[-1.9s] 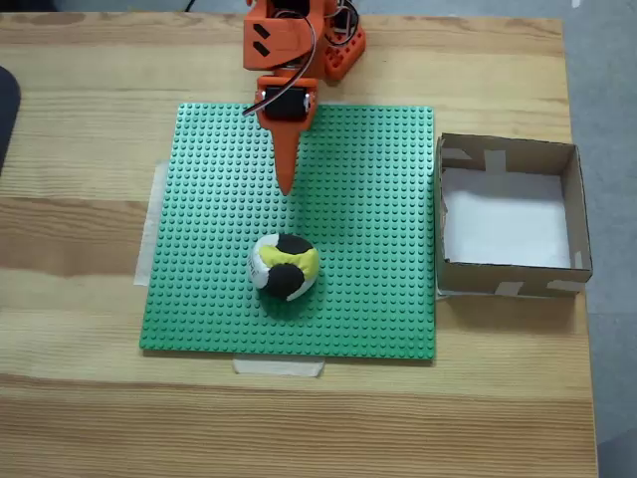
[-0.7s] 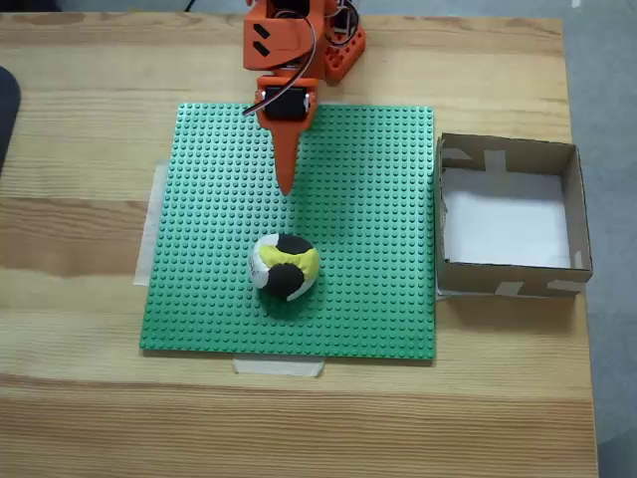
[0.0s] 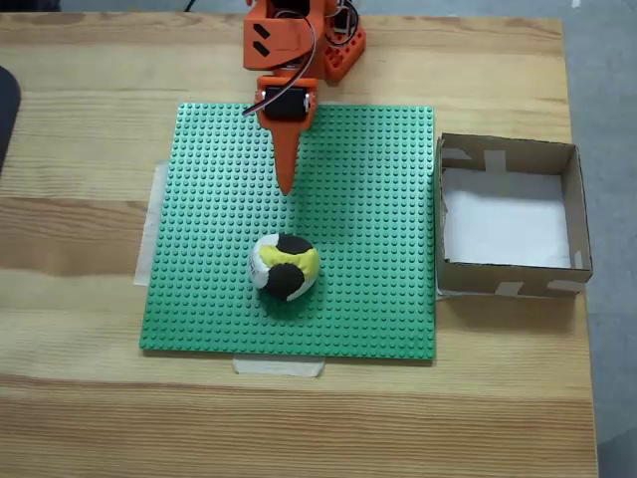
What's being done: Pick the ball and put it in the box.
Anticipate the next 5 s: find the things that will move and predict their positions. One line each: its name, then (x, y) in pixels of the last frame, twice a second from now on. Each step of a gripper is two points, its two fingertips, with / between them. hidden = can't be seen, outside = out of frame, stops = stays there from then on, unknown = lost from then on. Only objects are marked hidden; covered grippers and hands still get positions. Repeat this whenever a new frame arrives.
orange robot gripper: (286, 193)/(286, 190) (286, 193)/(286, 190) (286, 193)/(286, 190) (286, 193)/(286, 190) (286, 193)/(286, 190) (286, 192)/(286, 189) (285, 191)/(285, 189) (283, 190)/(283, 187) (276, 197)/(276, 194) (269, 205)/(269, 202) (263, 218)/(263, 213)

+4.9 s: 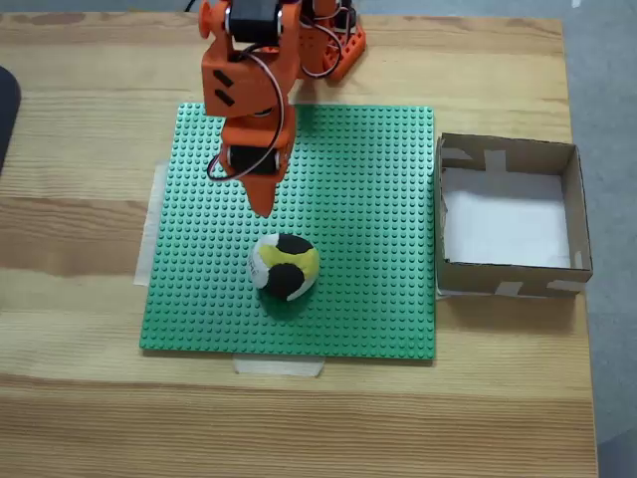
yellow, black and white ball: (284, 267) (284, 267) (284, 267) (284, 267) (284, 267) (284, 267) (284, 267) (284, 266) (283, 257) (281, 243) (329, 211)
orange robot gripper: (264, 215)/(264, 211) (260, 229)/(261, 223) (259, 245)/(260, 233) (268, 271)/(269, 237) (273, 282)/(274, 240) (275, 284)/(276, 243) (278, 286)/(279, 247) (279, 281)/(280, 249) (278, 267)/(279, 240) (276, 248)/(277, 224) (327, 214)/(324, 196)

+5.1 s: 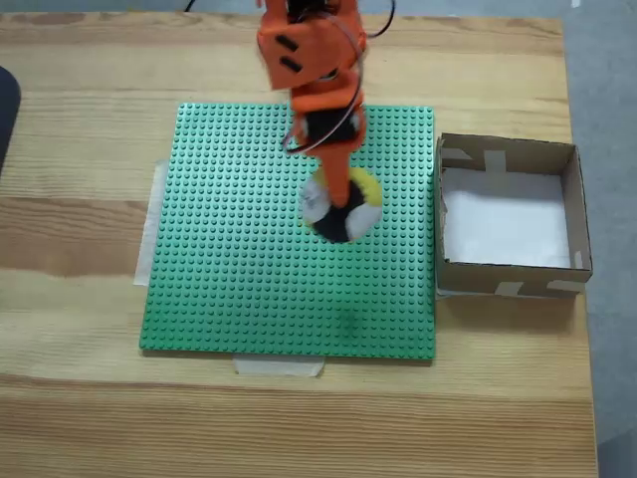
yellow, black and white ball: (341, 203) (448, 155) (487, 157) (512, 166) (516, 185) (517, 189) (514, 218) (514, 225) stops
orange robot gripper: (339, 206)/(335, 190) (448, 157)/(435, 150) (489, 159)/(474, 152) (516, 168)/(499, 159) (521, 187)/(504, 175) (522, 191)/(506, 179) (539, 202)/(514, 184) (516, 170)/(504, 164) (436, 169)/(432, 167) (346, 179)/(344, 177) (297, 181)/(297, 179)

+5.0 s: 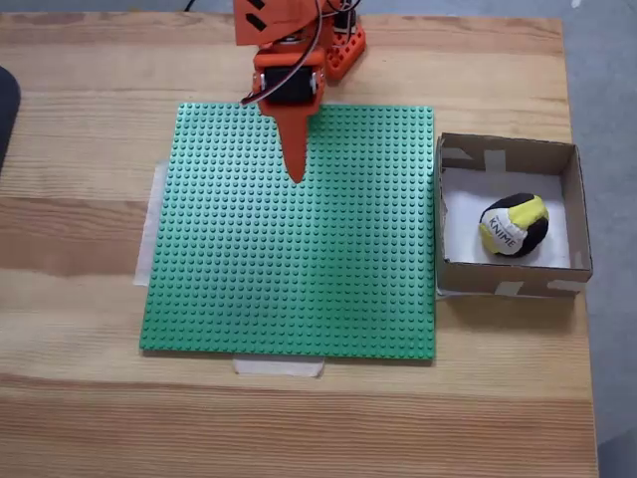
orange robot gripper: (297, 181)/(297, 179) (283, 184)/(283, 182) (284, 183)/(284, 181) (286, 185)/(286, 183) stops

